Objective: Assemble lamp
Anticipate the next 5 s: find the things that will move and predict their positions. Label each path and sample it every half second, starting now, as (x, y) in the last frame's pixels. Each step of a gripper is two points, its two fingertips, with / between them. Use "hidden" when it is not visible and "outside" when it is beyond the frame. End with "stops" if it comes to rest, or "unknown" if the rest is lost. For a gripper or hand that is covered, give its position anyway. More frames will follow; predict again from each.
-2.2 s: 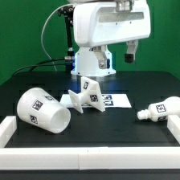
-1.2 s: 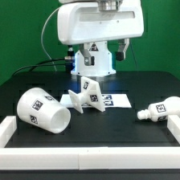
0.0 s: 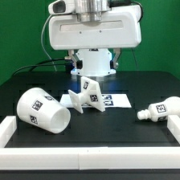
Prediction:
white lamp base: (88, 95) (88, 95) (88, 95) (88, 95) (88, 95) (89, 95) (90, 95) (100, 94) (105, 94) stops
gripper: (81, 68)/(110, 68) (83, 69)/(107, 71) (79, 76)/(95, 79) (74, 79)/(89, 83) (72, 94)/(86, 100) (77, 97)/(89, 103) (80, 99)/(86, 101) (92, 99)/(101, 100) (98, 99)/(109, 99) (97, 100)/(109, 100) (96, 96)/(123, 93)

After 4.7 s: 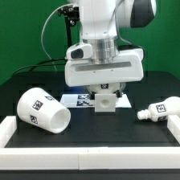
white lamp base: (104, 95) (105, 95) (105, 95) (105, 95) (105, 95) (105, 95) (105, 95) (105, 95) hidden hidden (106, 81)
gripper: (95, 99)/(115, 97) (96, 95)/(123, 92) (89, 96)/(115, 91) (90, 92)/(116, 89) (95, 92)/(122, 94) (93, 89)/(120, 91) (92, 93)/(120, 94) (93, 98)/(119, 100) (93, 103)/(118, 105) (98, 103)/(114, 104) (101, 85)/(119, 85)

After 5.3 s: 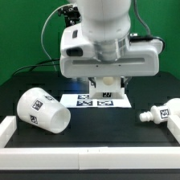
white lamp base: (107, 83) (117, 87) (116, 96) (133, 113) (138, 124) (152, 133) (163, 138) stops
gripper: (101, 86)/(120, 86) (109, 85)/(131, 84) (107, 91)/(131, 90) (127, 108)/(150, 107) (121, 112)/(144, 111) (154, 129)/(177, 128) (155, 136)/outside (149, 137)/outside (144, 125)/outside (145, 117)/outside (152, 113)/outside

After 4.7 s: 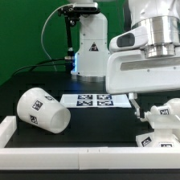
gripper: (145, 117)/outside (158, 106)/outside (160, 109)/outside (159, 101)/outside (159, 101)/outside (150, 98)/outside (149, 101)/(173, 94) (158, 98)/(162, 92) (172, 97)/(163, 93) (175, 97)/(163, 93) outside/(172, 97)

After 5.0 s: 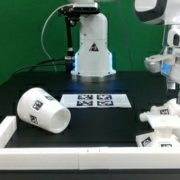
white lamp bulb: (167, 112) (167, 112) (168, 112) (169, 111) (169, 110) (166, 109) (166, 109) (167, 108) (167, 108) (166, 108) (147, 99)
gripper: outside/(172, 97) (177, 107)/(169, 100) (175, 115)/(167, 107) (173, 113)/(169, 109) (173, 113)/(169, 108) (163, 104)/(162, 100) (163, 106)/(160, 100) (161, 115)/(156, 106) (160, 116)/(157, 107) (159, 114)/(157, 109) (134, 103)/(139, 100)

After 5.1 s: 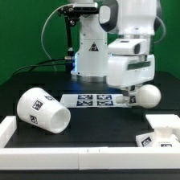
white lamp bulb: (142, 97) (138, 101) (125, 104) (124, 105) stops
gripper: (129, 102)/(136, 100) (123, 104)/(136, 102) (117, 105)/(132, 105) (111, 104)/(136, 106) (111, 103)/(137, 104) (110, 101)/(138, 99) (113, 100)/(140, 99) (110, 100)/(137, 99) (105, 96)/(133, 97) (111, 92)/(138, 90) (108, 93)/(136, 92)

